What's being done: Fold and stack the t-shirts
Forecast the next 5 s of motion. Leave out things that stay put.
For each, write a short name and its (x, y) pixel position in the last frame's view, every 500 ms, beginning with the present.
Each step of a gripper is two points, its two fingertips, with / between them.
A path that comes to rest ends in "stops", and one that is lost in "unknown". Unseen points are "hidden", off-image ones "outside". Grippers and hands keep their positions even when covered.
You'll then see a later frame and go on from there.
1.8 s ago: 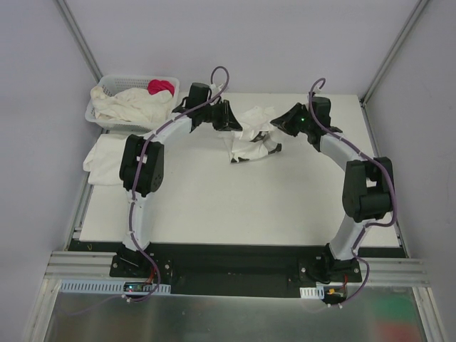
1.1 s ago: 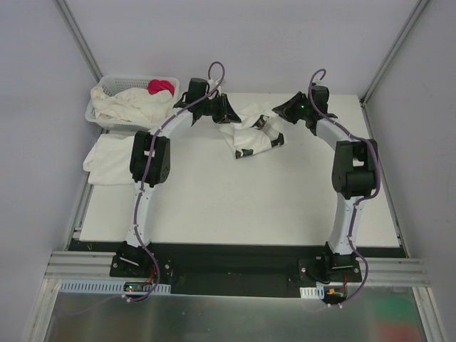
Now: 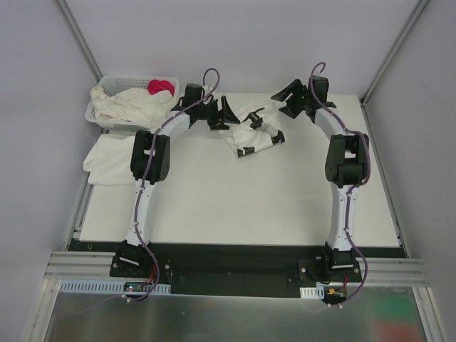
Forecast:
white t-shirt with black print: (252, 130) (250, 130) (250, 129) (249, 129) (244, 150) (242, 166) (242, 166) (242, 166) (241, 165) stops
robot's left gripper: (230, 126)/(239, 121) (225, 112)/(235, 108) (228, 116)/(238, 113) (230, 113)/(239, 110) (232, 115)/(241, 112) (232, 119)/(240, 116) (234, 125)/(243, 123) (252, 159)/(260, 158) (250, 165)/(257, 162) (246, 163)/(252, 159) (243, 160)/(249, 156)
robot's right gripper: (273, 98)/(281, 109) (287, 107)/(287, 107) (259, 115)/(259, 115) (250, 120)/(250, 120) (246, 133)/(246, 133) (244, 154)/(245, 156) (257, 133)/(257, 134) (267, 138)/(267, 138) (265, 140)/(265, 140) (265, 138)/(265, 138) (266, 134)/(268, 140)

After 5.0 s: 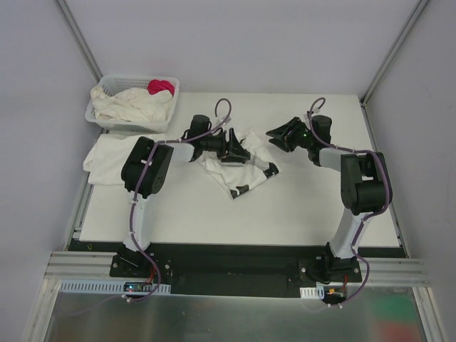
white t-shirt with black print: (239, 164) (239, 164) (239, 164) (239, 164) (239, 164) (235, 161) (230, 158) (230, 154) (231, 150) (232, 149) (227, 150)
robot's left gripper: (243, 159)/(249, 155) (238, 135)/(245, 134) (244, 161)/(251, 159) (248, 156)/(255, 154) (237, 158)/(248, 159) (226, 146)/(240, 151) (226, 136)/(240, 142) (224, 138)/(239, 143) (224, 139)/(238, 145) (223, 145)/(237, 149) (224, 143)/(238, 148)
robot's right gripper: (267, 133)/(270, 139) (274, 132)/(277, 138) (268, 154)/(272, 160) (271, 172)/(280, 181) (261, 180)/(271, 190) (254, 171)/(263, 180) (250, 164)/(257, 172) (253, 151)/(260, 159) (255, 129)/(264, 137) (256, 135)/(265, 143) (242, 144)/(252, 151)

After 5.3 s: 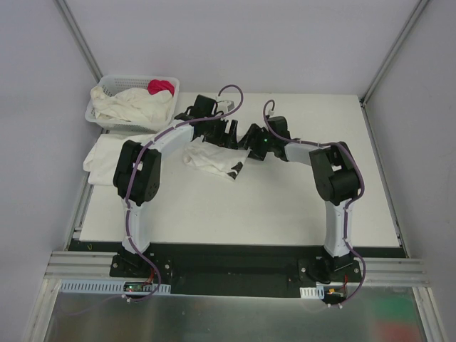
white t-shirt with black print: (219, 152) (217, 150) (217, 149) (217, 148) (217, 148) (220, 148) (225, 147) (229, 147) (231, 147) (232, 147) (231, 151)
robot's left gripper: (223, 143)/(237, 148) (203, 140)/(220, 139) (190, 136)/(204, 130) (183, 139)/(196, 131) (182, 144)/(195, 136) (187, 153)/(201, 147) (194, 153)/(209, 148) (204, 154)/(218, 150) (212, 156)/(215, 155) (214, 156)/(215, 155) (214, 168)/(215, 168)
robot's right gripper: (235, 148)/(245, 155) (243, 152)/(254, 159) (249, 151)/(259, 159) (252, 150)/(262, 158) (253, 149)/(263, 157) (253, 148)/(263, 156) (253, 148)/(263, 156) (248, 152)/(258, 160) (245, 151)/(255, 159) (249, 156)/(250, 156) (247, 159)/(247, 159)

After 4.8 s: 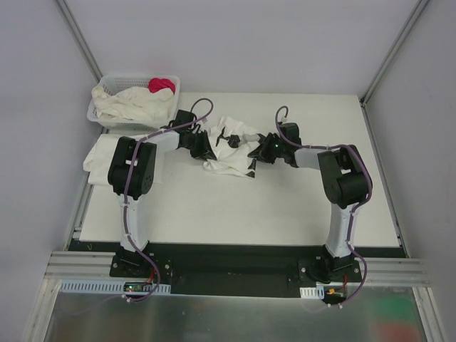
white t-shirt with black print: (232, 148) (230, 155) (223, 159) (210, 156) (192, 149) (184, 149) (190, 155) (203, 160) (221, 164) (229, 170) (229, 174)
robot's left gripper: (216, 159)/(216, 159) (212, 166)/(213, 166) (211, 162)/(212, 161) (201, 155)/(202, 154) (179, 145)/(180, 145) (156, 142)/(158, 141) (161, 153)/(162, 152) (188, 160)/(189, 159) (201, 164)/(202, 164) (208, 179)/(209, 179) (207, 181)/(208, 180)
robot's right gripper: (249, 156)/(249, 156) (246, 159)/(246, 159) (238, 161)/(238, 161) (229, 158)/(229, 158) (211, 149)/(211, 149) (198, 147)/(198, 147) (206, 152)/(206, 152) (239, 156)/(239, 156) (246, 161)/(246, 161) (252, 184)/(253, 184) (256, 182)/(258, 184)

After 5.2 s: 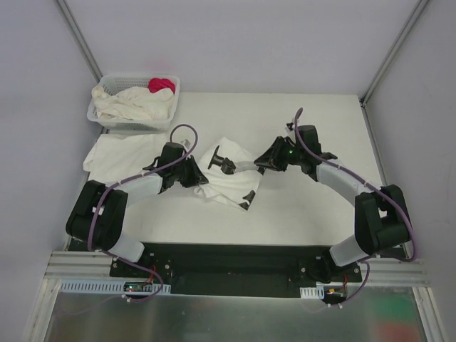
white t-shirt with black print: (229, 175) (227, 177) (224, 178) (222, 179) (223, 179) stops
robot's left gripper: (206, 181)/(207, 180) (205, 182)/(206, 182) (203, 173)/(208, 172) (192, 157)/(212, 153) (211, 159)/(228, 154) (223, 160)/(238, 155) (216, 174)/(231, 168) (208, 171)/(224, 165) (200, 166)/(217, 160) (192, 156)/(210, 150) (142, 144)/(164, 133)
robot's right gripper: (255, 162)/(257, 163) (229, 166)/(229, 166) (230, 190)/(231, 190) (230, 189)/(230, 189) (231, 189)/(231, 189) (237, 184)/(237, 184) (245, 175)/(246, 176) (253, 166)/(255, 170) (261, 176)/(264, 180) (247, 163)/(248, 164) (241, 170)/(243, 172)

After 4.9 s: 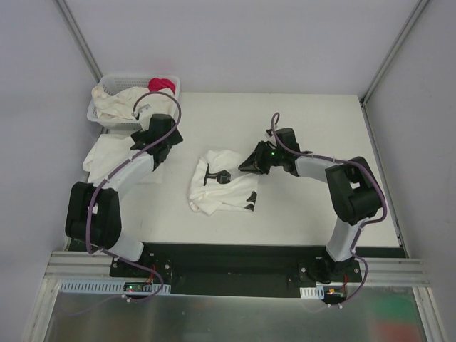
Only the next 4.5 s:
white t-shirt with black print: (224, 182) (224, 182) (224, 182) (224, 182) (224, 182) (227, 184) (235, 189) (239, 191) (242, 194) (242, 194)
folded plain white t-shirt: (125, 159) (125, 159) (125, 159) (127, 159) (139, 159) (164, 158) (179, 158) (187, 159) (194, 160) (195, 160)
robot's left gripper: (150, 147)/(172, 136) (117, 154)/(138, 144) (109, 163)/(129, 155) (112, 152)/(133, 153) (132, 145)/(151, 153) (170, 140)/(186, 153) (198, 140)/(213, 155) (195, 128)/(214, 142) (199, 155)/(225, 161) (205, 166)/(229, 171)
robot's right gripper: (239, 167)/(241, 169) (251, 170)/(252, 171) (255, 167)/(256, 169) (258, 153)/(259, 154) (260, 150)/(261, 152) (263, 148)/(263, 149) (264, 146)/(265, 147) (274, 141)/(276, 144) (274, 146)/(277, 150) (245, 179)/(245, 179)

